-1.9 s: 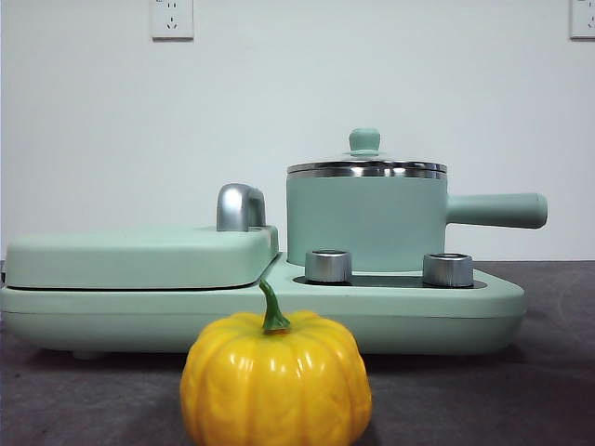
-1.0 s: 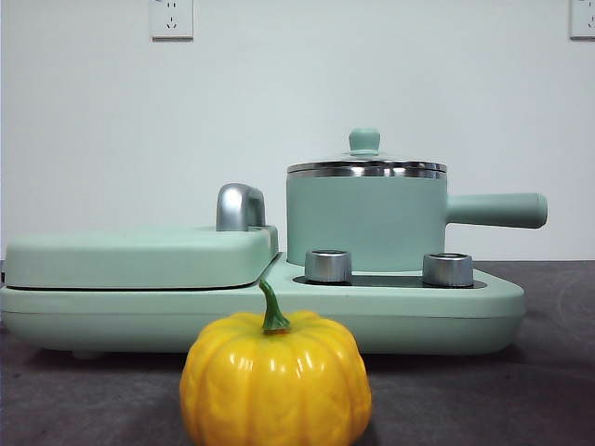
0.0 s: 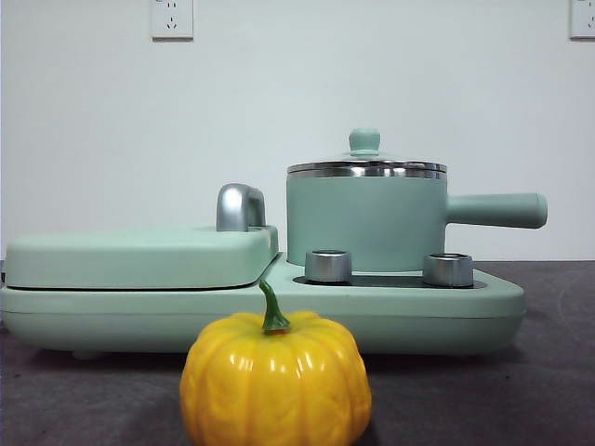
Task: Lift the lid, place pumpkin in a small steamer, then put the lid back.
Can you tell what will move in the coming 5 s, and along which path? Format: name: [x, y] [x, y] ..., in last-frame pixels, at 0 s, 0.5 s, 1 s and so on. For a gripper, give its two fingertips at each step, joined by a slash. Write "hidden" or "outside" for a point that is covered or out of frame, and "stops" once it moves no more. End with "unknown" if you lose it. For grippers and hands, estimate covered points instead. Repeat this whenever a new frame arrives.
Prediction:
left gripper: outside outside [30, 55]/[33, 48] [63, 64]/[67, 57] [110, 68]/[122, 60] [142, 45]/[168, 32] [233, 76]/[263, 59] [320, 112]/[351, 99] [373, 124]/[405, 114] [363, 150]/[390, 149] [369, 144]/[384, 141]
right gripper: outside outside [564, 50]/[568, 57] [522, 76]/[526, 83] [459, 101]/[478, 106] [427, 90]/[465, 95] [415, 40]/[460, 56] [414, 8]/[460, 29] [414, 3]/[459, 23] stops

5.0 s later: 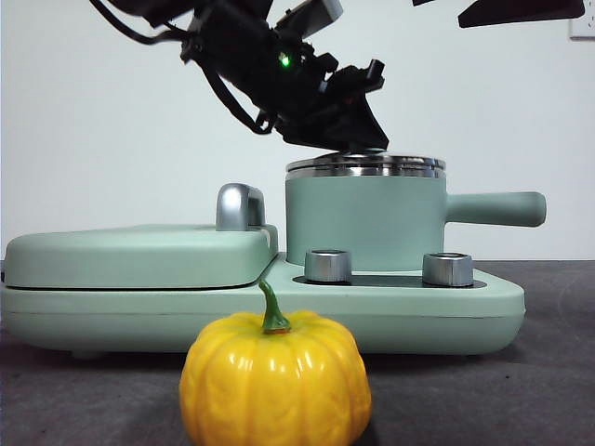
glass lid with green knob: [365, 157] [281, 53] [145, 35] [83, 55] [65, 63] stops
yellow toy pumpkin: [276, 379] [276, 379] [276, 379] [276, 379] [276, 379] [277, 315] [336, 139] [390, 45] [383, 115] hidden hidden
left gripper: [372, 149]/[388, 146] [289, 30]/[305, 27] [163, 4]/[177, 2] [98, 28]/[112, 26] [79, 37]/[92, 35] stops
right gripper: [414, 3]/[459, 23] [413, 9]/[459, 31] [407, 84]/[441, 106] [320, 207]/[376, 198] [271, 383]/[344, 342] [273, 356]/[350, 320] [320, 147]/[399, 162] [365, 36]/[439, 76] [365, 119]/[426, 134] [349, 199]/[402, 204] [337, 226]/[390, 228]

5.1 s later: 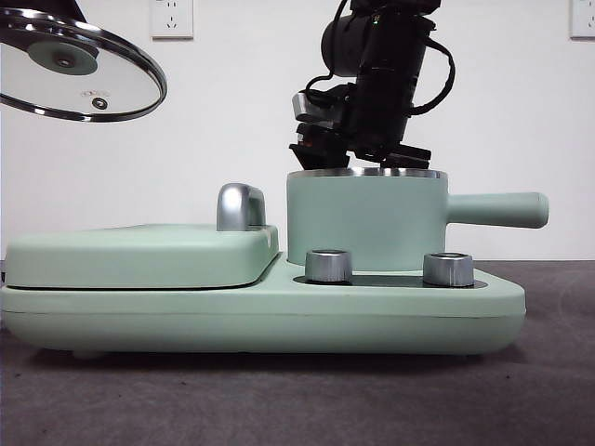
glass lid with green knob: [64, 63] [64, 63] [87, 52] [185, 72] [285, 109] [349, 132] [365, 152] [367, 159] stops
left gripper: [78, 37]/[91, 34] [78, 37]/[91, 34] [101, 26]/[114, 23] [197, 47]/[211, 43] [295, 90]/[310, 85] [357, 120]/[372, 115] [372, 142]/[388, 139] [374, 151]/[391, 148] [317, 137]/[356, 114] [220, 137]/[269, 104] [140, 129]/[180, 98]
right gripper: [335, 229]/[388, 230] [344, 103]/[399, 110] [396, 91]/[456, 97] [495, 90]/[558, 95] outside outside outside outside outside [500, 109]/[559, 135] [424, 126]/[477, 147]

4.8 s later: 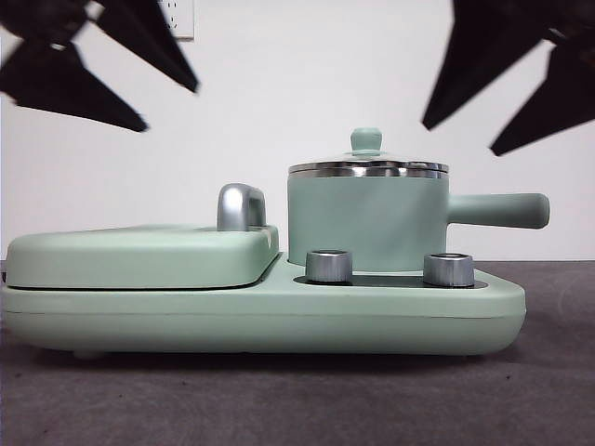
left gripper: [146, 129]/[197, 90] [129, 128]/[150, 112] [120, 123]/[129, 115] outside outside outside outside outside outside outside outside
right gripper: [426, 126]/[495, 152] [420, 125]/[447, 138] [419, 123]/[429, 131] [419, 123]/[429, 130] [418, 123]/[429, 130] [418, 123]/[429, 130] [432, 107]/[440, 115] outside outside outside outside

